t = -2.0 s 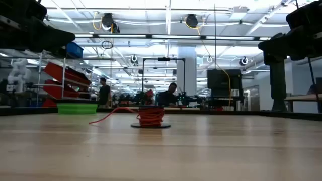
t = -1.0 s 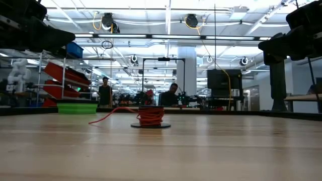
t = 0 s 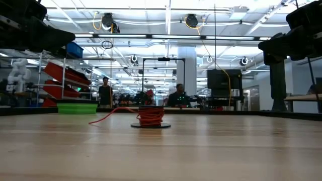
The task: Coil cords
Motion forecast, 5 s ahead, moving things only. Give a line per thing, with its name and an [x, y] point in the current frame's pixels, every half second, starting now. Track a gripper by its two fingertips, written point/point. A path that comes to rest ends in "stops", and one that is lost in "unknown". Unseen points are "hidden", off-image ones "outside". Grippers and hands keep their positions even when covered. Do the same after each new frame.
right gripper: [259, 45]/[262, 49] [259, 45]/[262, 49] [259, 45]/[262, 49] [259, 45]/[262, 49] [259, 45]/[262, 49] [259, 45]/[262, 49] [258, 43]/[262, 48] [258, 42]/[262, 46] [256, 38]/[259, 42] [245, 24]/[248, 28] [234, 10]/[237, 14]

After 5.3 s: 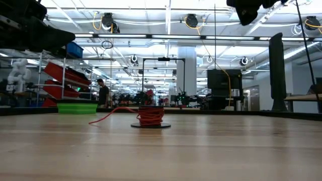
left gripper: [75, 36]/[70, 40] [75, 36]/[70, 40] [75, 36]/[71, 40] [76, 33]/[72, 37] [77, 28]/[74, 32] [95, 6]/[90, 10] outside [135, 5]/[131, 9] stops
right gripper: [227, 2]/[230, 6] [234, 17]/[237, 21] [237, 23]/[240, 27] [229, 24]/[232, 28] [218, 47]/[221, 51] [221, 50]/[224, 55] [209, 55]/[211, 59] [184, 80]/[190, 89] [175, 86]/[183, 98] [171, 89]/[180, 103] [162, 94]/[172, 111]

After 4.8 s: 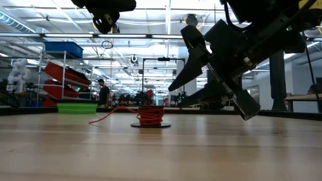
black cord spool: [151, 117] [150, 117] [147, 116] [146, 116] [148, 109] [159, 79] [181, 30] [208, 3] [213, 4] [211, 2] [207, 0]
red cord: [145, 116] [144, 116] [141, 116] [140, 115] [142, 109] [155, 78] [176, 25] [207, 2] [212, 3] hidden hidden
left gripper: [135, 4]/[131, 8] [135, 4]/[131, 8] [135, 4]/[131, 8] [135, 4]/[131, 8] [138, 3]/[134, 7] [141, 2]/[138, 5] outside outside outside outside outside
right gripper: [169, 90]/[178, 106] [153, 99]/[164, 117] [153, 100]/[163, 116] [155, 101]/[159, 110] [157, 96]/[159, 100] [168, 66]/[170, 69] [184, 24]/[186, 29] outside outside outside outside

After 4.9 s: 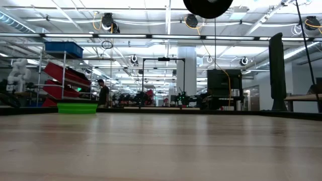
black cord spool: [208, 1] [205, 0] [203, 0] [202, 0] [200, 0] [180, 0] hidden hidden hidden hidden hidden
red cord: hidden hidden hidden hidden [186, 13] hidden [116, 20] [123, 20] [133, 21] hidden [142, 23]
right gripper: outside outside outside outside outside outside [193, 0]/[195, 2] [187, 0]/[190, 1] [161, 0]/[166, 3] [126, 0]/[136, 4] [130, 1]/[131, 4]

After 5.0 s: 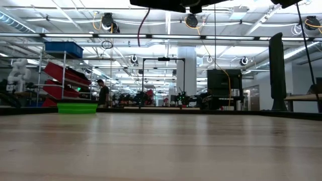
red cord: [142, 23] [151, 27] hidden hidden [202, 6] [200, 7] hidden hidden hidden hidden hidden
right gripper: [130, 1]/[131, 4] [137, 3]/[139, 7] outside outside outside outside outside outside outside outside outside

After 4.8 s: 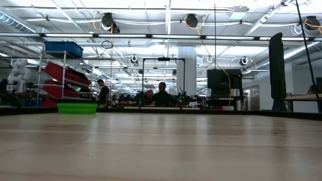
red cord: hidden [152, 4] [159, 56] [159, 88] [153, 87] [153, 87] [157, 90] [156, 91] [174, 83] [210, 66] [242, 57]
right gripper: outside outside outside outside outside [136, 4]/[143, 10] [136, 13]/[141, 18] [135, 18]/[138, 23] outside outside outside

